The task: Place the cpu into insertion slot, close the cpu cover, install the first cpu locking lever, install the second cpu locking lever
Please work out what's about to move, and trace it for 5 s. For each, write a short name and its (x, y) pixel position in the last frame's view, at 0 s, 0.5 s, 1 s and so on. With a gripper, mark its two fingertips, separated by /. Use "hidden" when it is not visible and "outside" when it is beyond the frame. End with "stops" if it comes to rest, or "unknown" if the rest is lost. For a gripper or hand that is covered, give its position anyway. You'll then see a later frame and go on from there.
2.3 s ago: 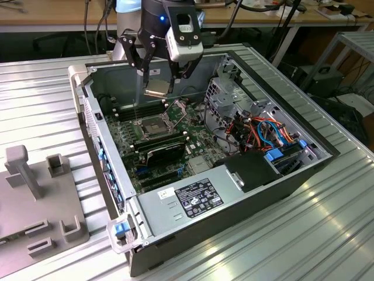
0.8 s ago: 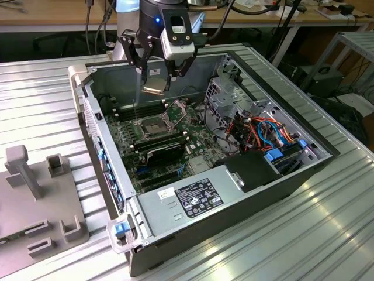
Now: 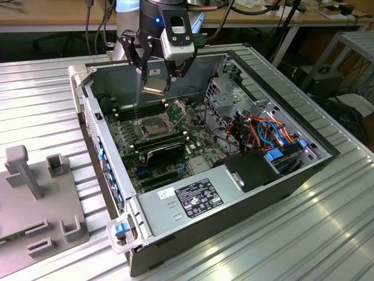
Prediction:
square silver CPU chip: (155, 87) (154, 88) (154, 89) (154, 90) (153, 92) (153, 93) (153, 93) stops
gripper: (167, 88)/(146, 84) (167, 90)/(147, 85) (166, 92)/(147, 85) (166, 94)/(148, 86) (165, 96)/(148, 87) (165, 97)/(149, 88) (165, 98)/(149, 88) (165, 98)/(150, 88) (165, 98)/(149, 88) (164, 100)/(150, 89) (163, 102)/(151, 91)

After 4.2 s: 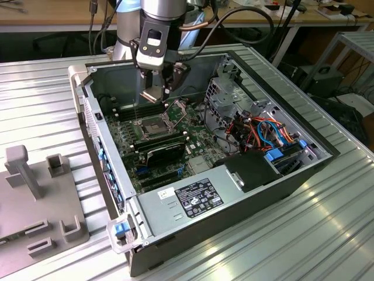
square silver CPU chip: (153, 94) (152, 95) (152, 96) (152, 97) (152, 97) (152, 99) (152, 100) stops
gripper: (164, 98)/(149, 89) (164, 101)/(150, 90) (163, 102)/(151, 91) (163, 102)/(151, 91) (163, 102)/(151, 91) (163, 104)/(152, 92) stops

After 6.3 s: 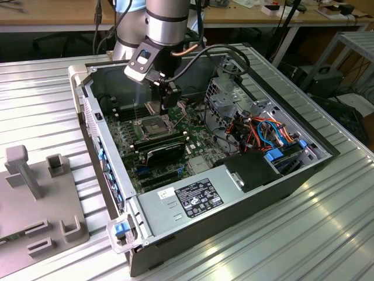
square silver CPU chip: (155, 107) (156, 110) (156, 110) (156, 110) (156, 111) (155, 114) (155, 116) (154, 117) (154, 119) (154, 121) (154, 122)
gripper: (164, 113)/(156, 101) (164, 116)/(157, 104) (164, 116)/(157, 104) (164, 116)/(157, 104) (164, 116)/(157, 105) (164, 118)/(156, 107) (162, 121)/(155, 109) (161, 122)/(154, 111) (160, 125)/(154, 113) (160, 127)/(153, 116) (160, 128)/(154, 116)

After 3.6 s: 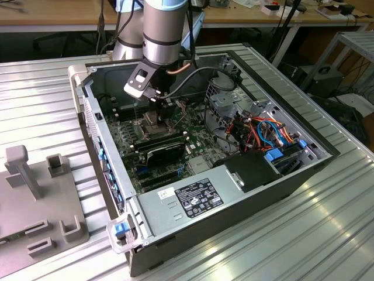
square silver CPU chip: (154, 118) (154, 119) (154, 121) (154, 123) stops
gripper: (161, 123)/(154, 111) (160, 125)/(154, 114) (160, 127)/(154, 116) (160, 128)/(154, 117) stops

